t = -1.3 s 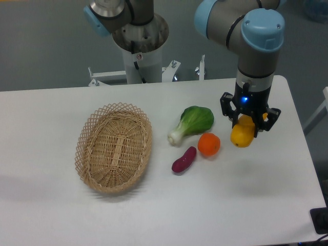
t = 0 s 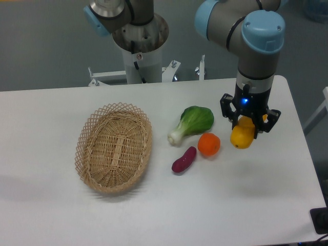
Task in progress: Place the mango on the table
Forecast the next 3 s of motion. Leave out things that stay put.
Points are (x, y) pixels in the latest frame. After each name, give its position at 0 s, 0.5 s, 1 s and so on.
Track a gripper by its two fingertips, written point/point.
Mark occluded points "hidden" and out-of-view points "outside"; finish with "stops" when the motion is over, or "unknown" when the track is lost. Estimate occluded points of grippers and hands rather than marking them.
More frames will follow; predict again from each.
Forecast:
yellow mango: (245, 131) (242, 148) (236, 167) (225, 188) (215, 188) (217, 192) (219, 191)
gripper: (254, 135)/(237, 129) (251, 145)/(234, 140) (253, 178)/(236, 173) (236, 193)/(221, 187) (223, 191)/(208, 184) (230, 192)/(204, 181) (242, 195)/(213, 184)

